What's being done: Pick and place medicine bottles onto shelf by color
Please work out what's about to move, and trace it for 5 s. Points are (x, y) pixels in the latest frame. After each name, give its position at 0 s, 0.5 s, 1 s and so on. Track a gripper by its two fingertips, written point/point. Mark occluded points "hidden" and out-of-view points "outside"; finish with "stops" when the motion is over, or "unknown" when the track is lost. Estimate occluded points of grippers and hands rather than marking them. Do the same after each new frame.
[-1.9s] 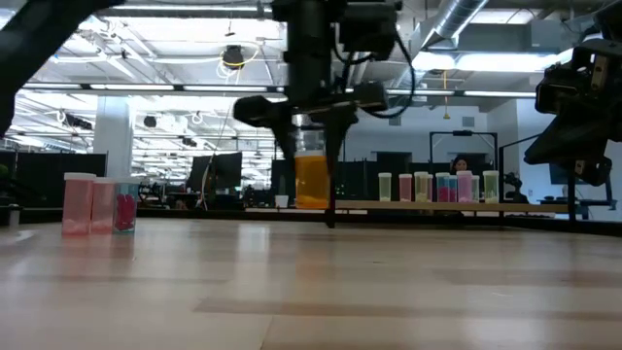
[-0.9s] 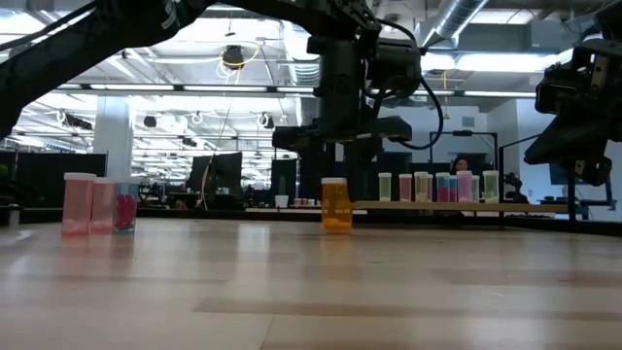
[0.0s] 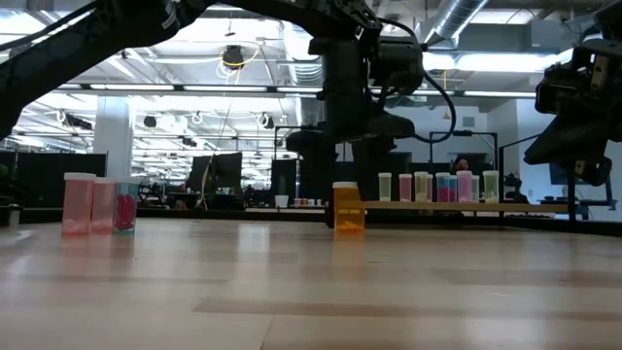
orange medicine bottle: (348, 208) (349, 208) (347, 202) (364, 161) (373, 154) (373, 155) (373, 156) (327, 194) (319, 207) stops
robot's left gripper: (330, 199)/(363, 201) (337, 198)/(368, 200) (338, 191)/(359, 192) (354, 150)/(371, 149) (375, 142)/(387, 142) (371, 146)/(378, 148) (375, 144)/(393, 141) (306, 188)/(329, 190) (311, 201)/(335, 202) (301, 195)/(337, 196) (284, 142)/(327, 140)

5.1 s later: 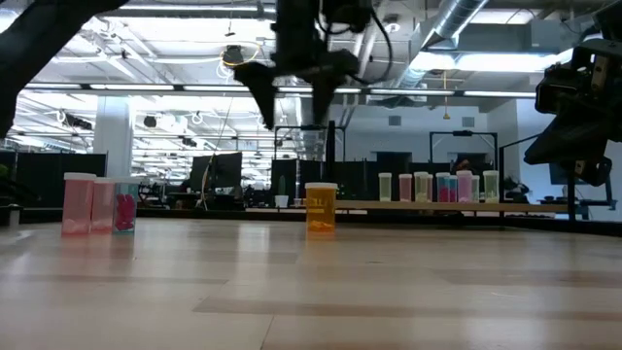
pink medicine bottle: (102, 205) (102, 205) (102, 205) (102, 205) (101, 205) (116, 205) (159, 198) (218, 194) (265, 199) (279, 201) (282, 204)
robot's left gripper: (272, 130)/(315, 130) (199, 146)/(245, 152) (88, 166)/(156, 172) (66, 194)/(142, 198) (88, 205)/(132, 206) (106, 206)/(129, 205) (159, 203)/(173, 200) (217, 195)/(229, 193) (263, 202)/(276, 202) (271, 204)/(285, 203) (279, 204)/(293, 203)

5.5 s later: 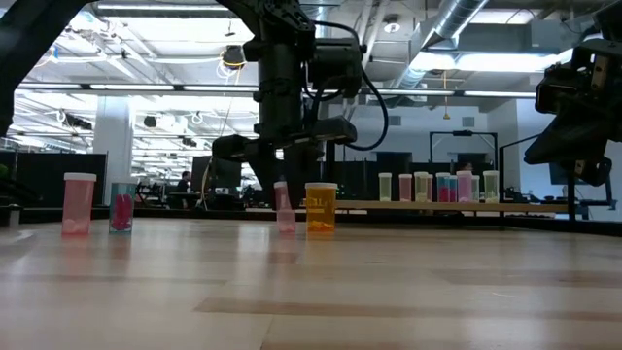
blue bottle with magenta pills: (122, 205) (122, 205) (122, 205) (122, 205) (123, 205) (124, 205) (125, 204) (147, 198) (176, 197) (207, 200) (237, 203)
robot's left gripper: (278, 212)/(291, 211) (276, 213)/(291, 213) (263, 174)/(293, 172) (198, 148)/(222, 146) (122, 183)/(150, 184) (108, 211)/(140, 210) (122, 211)/(134, 211) (149, 209)/(164, 206) (182, 187)/(195, 182) (218, 212)/(234, 210) (273, 216)/(290, 214)

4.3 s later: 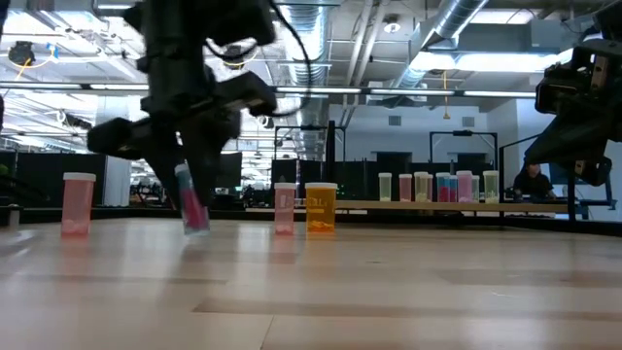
blue bottle with magenta pills: (192, 198) (223, 201) (254, 204) (276, 207) stops
robot's left gripper: (189, 210)/(203, 206) (264, 211)/(281, 208) (280, 212)/(296, 211) (269, 215)/(283, 215) (270, 219)/(287, 220) (265, 218)/(290, 220) (234, 173)/(273, 176) (183, 113)/(213, 116) (79, 168)/(117, 173) (57, 205)/(105, 209) (80, 207)/(97, 208)

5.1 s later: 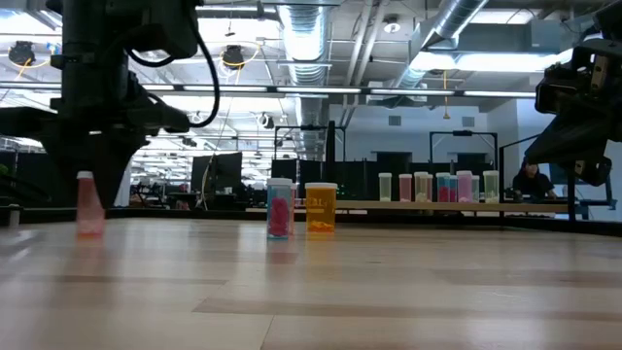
pink medicine bottle: (91, 204) (132, 201) (183, 204) (234, 206) (236, 207) stops
robot's left gripper: (92, 207)/(105, 207) (131, 207)/(143, 205) (183, 208)/(195, 205) (232, 211)/(243, 211) (240, 211)/(251, 211) (234, 214)/(249, 215) (229, 173)/(258, 172) (182, 97)/(206, 86) (134, 151)/(155, 133) (138, 181)/(157, 158) (142, 183)/(160, 158)

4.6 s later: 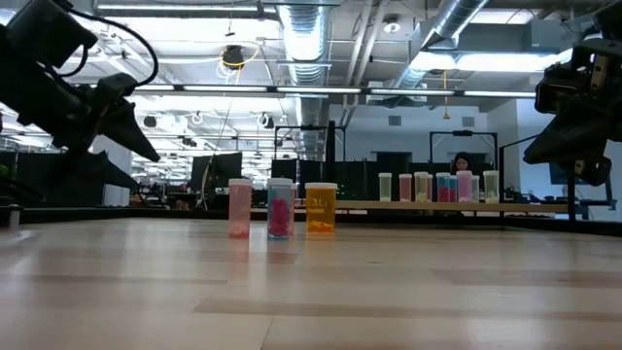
robot's right gripper: (525, 156)/(525, 162) (525, 156)/(525, 162) (525, 156)/(525, 162) (525, 156)/(525, 162) (505, 139)/(506, 146) (486, 103)/(487, 112) (470, 56)/(470, 64) (421, 92)/(426, 99) (395, 139)/(403, 142) (363, 146)/(370, 148) (347, 149)/(354, 150)

